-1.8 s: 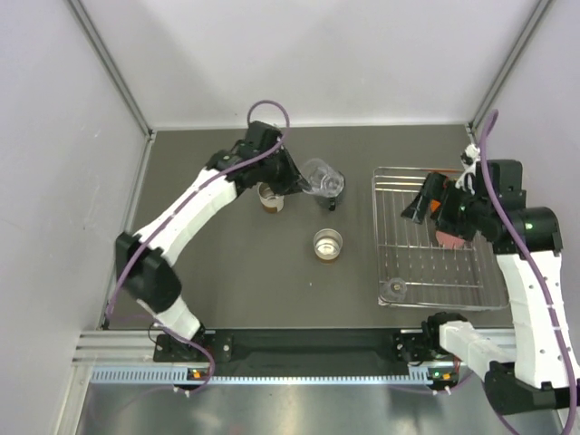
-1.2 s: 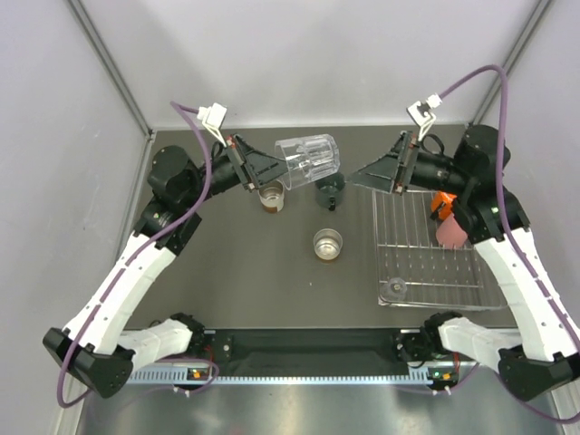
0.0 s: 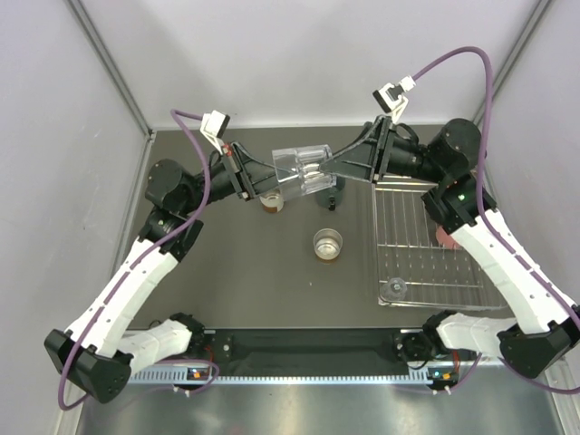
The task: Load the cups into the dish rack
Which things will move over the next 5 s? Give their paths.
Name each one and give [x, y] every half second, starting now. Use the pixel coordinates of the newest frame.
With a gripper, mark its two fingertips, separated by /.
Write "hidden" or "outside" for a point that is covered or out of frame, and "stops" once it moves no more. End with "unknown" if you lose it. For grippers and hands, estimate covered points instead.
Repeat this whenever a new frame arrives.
large clear plastic tumbler: [304, 170] [301, 170] [360, 185] [410, 198] [416, 203] stops
robot's left gripper: [297, 174]/[297, 174] [291, 181]/[296, 177] [242, 203]/[266, 192] [235, 212]/[262, 203] [238, 212]/[265, 204] [238, 212]/[266, 204] [241, 214]/[268, 206] [252, 217]/[278, 209] [274, 207]/[297, 197] [294, 194]/[319, 184] [301, 196]/[324, 186]
robot's right gripper: [318, 167]/[316, 166] [313, 164]/[316, 166] [359, 152]/[379, 161] [405, 188]/[429, 194] [409, 193]/[432, 199] [411, 193]/[433, 199] [409, 192]/[437, 199] [411, 186]/[444, 194] [423, 211]/[460, 221] [423, 228]/[460, 239] [418, 242]/[455, 249]

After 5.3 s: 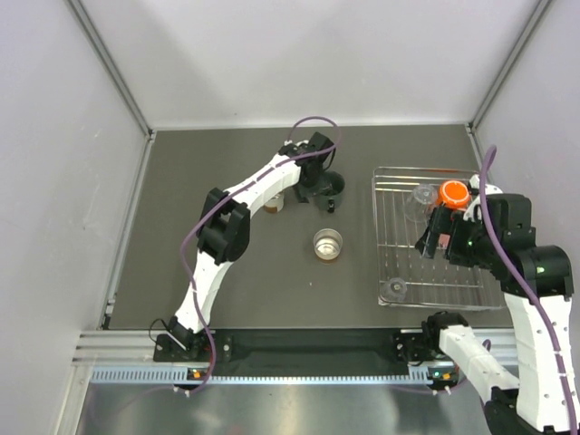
dark gray mug: [329, 190] [337, 190] [343, 169] [338, 154] [327, 152] [327, 154] [329, 157] [334, 160] [381, 174] [391, 186] [391, 188]
robot's left gripper: [308, 201]/[323, 195] [320, 190]/[320, 190] [325, 173]/[325, 173] [322, 159]/[322, 159] [312, 157]/[312, 157] [309, 154]/[309, 154] [308, 158]/[307, 156] [291, 202]/[297, 182] [280, 216]/[289, 195] stops
robot's right gripper: [418, 244]/[454, 251] [416, 244]/[452, 251] [382, 228]/[407, 235] [346, 202]/[356, 203] [329, 181]/[334, 181] [313, 177]/[314, 178] [311, 176]/[311, 176] [328, 187]/[330, 187] [381, 198]/[384, 198] [399, 208]/[402, 208] [396, 210]/[400, 210]

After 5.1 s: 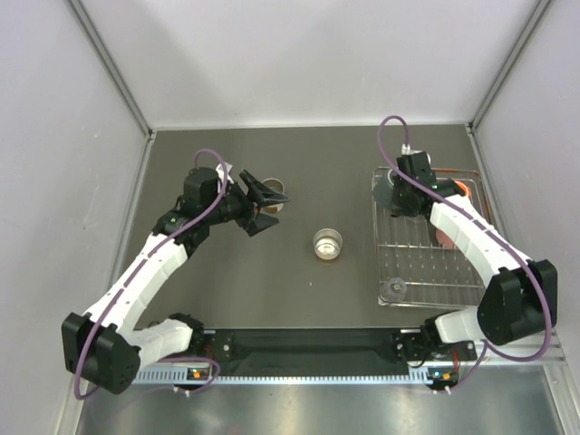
robot's left gripper: [278, 219]/[288, 199] [276, 215]/[285, 195] [275, 216]/[285, 195] [275, 217]/[284, 196] [275, 217]/[284, 197] [274, 217]/[284, 197] [273, 221]/[284, 202] [289, 229]/[307, 217] [300, 248]/[319, 243] [303, 254]/[321, 250] [315, 250]/[315, 250]
robot's right gripper: [396, 209]/[399, 210] [401, 209]/[404, 210] [398, 210]/[401, 210] [397, 210]/[400, 211] [396, 213]/[399, 214] [387, 211]/[404, 213] [383, 202]/[407, 207] [393, 206]/[423, 212] [392, 216]/[421, 222] [398, 225]/[428, 232] [397, 228]/[428, 235]

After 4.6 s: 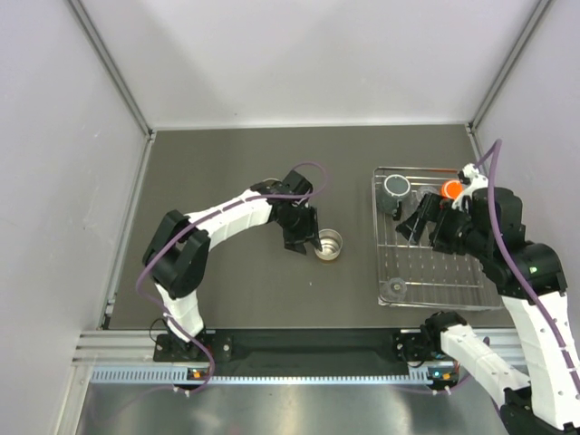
cream cup with brown band: [327, 245] [334, 232] [344, 194] [341, 170] [338, 169] [336, 170] [366, 175] [410, 207] [426, 225] [426, 230] [424, 232]
robot's left gripper: [306, 253]/[320, 250] [318, 245]/[318, 245] [328, 191]/[328, 191] [327, 177]/[327, 177] [326, 177]/[326, 177] [329, 180]/[325, 173] [294, 192]/[303, 179] [282, 210]/[297, 197] stops
robot's right gripper: [398, 227]/[428, 234] [394, 227]/[424, 234] [366, 205]/[387, 205] [356, 177]/[360, 168] [348, 170]/[346, 161] [347, 171]/[345, 165] [368, 150]/[381, 154] [412, 204]/[436, 212] [422, 213]/[445, 221] [419, 225]/[441, 233] [416, 224]/[441, 233]

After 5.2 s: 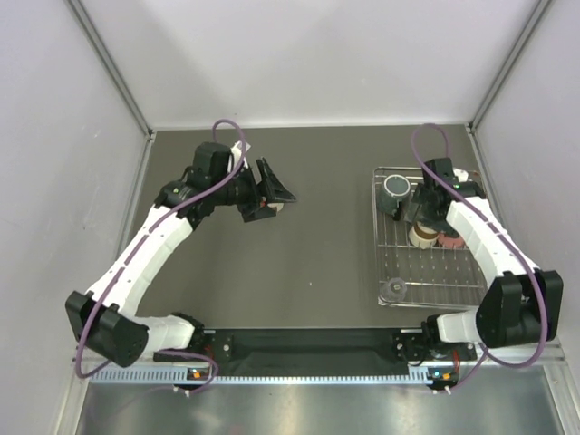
cream cup with brown patch: [271, 196] [271, 196] [271, 196] [271, 197] [277, 188] [300, 167] [304, 162] [303, 165] [306, 164] [339, 151] [391, 194]
robot's left gripper: [276, 212]/[295, 199] [255, 205]/[276, 192] [247, 203]/[268, 191] [257, 201]/[264, 197] [262, 195]/[262, 195] [288, 167]/[288, 167] [286, 163]/[286, 163] [286, 169]/[286, 169] [286, 172]/[285, 168] [272, 199]/[282, 186] [262, 215]/[278, 200]
robot's right gripper: [416, 224]/[445, 234] [418, 213]/[450, 225] [422, 226]/[455, 238] [424, 228]/[458, 241] [410, 226]/[443, 236] [368, 188]/[384, 194] [326, 178]/[330, 175] [314, 165]/[312, 162] [312, 165]/[308, 162] [343, 149]/[350, 153] [386, 189]/[408, 195]

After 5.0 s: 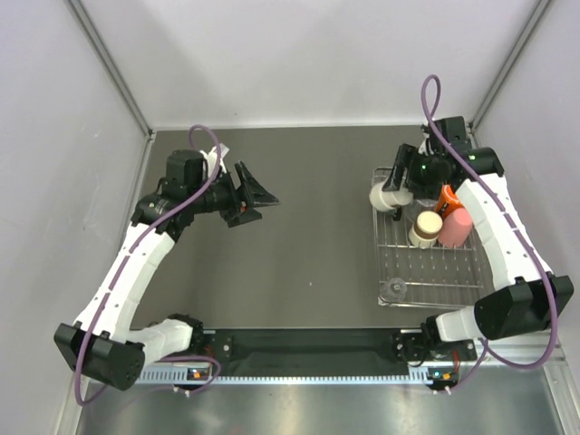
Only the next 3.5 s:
cream cup with brown patch: [391, 195] [397, 212] [399, 225] [394, 228] [397, 230] stops
robot's left gripper: [262, 215]/[278, 200] [263, 215]/[279, 201] [264, 215]/[280, 201] [264, 217]/[280, 202] [264, 220]/[280, 205] [265, 221]/[280, 206] [267, 219]/[282, 204] [267, 229]/[281, 214]
robot's right gripper: [386, 189]/[408, 195] [399, 210]/[424, 213] [393, 222]/[416, 224] [385, 221]/[409, 222] [389, 225]/[413, 225] [390, 223]/[413, 224] [381, 215]/[415, 216] [382, 206]/[418, 208]

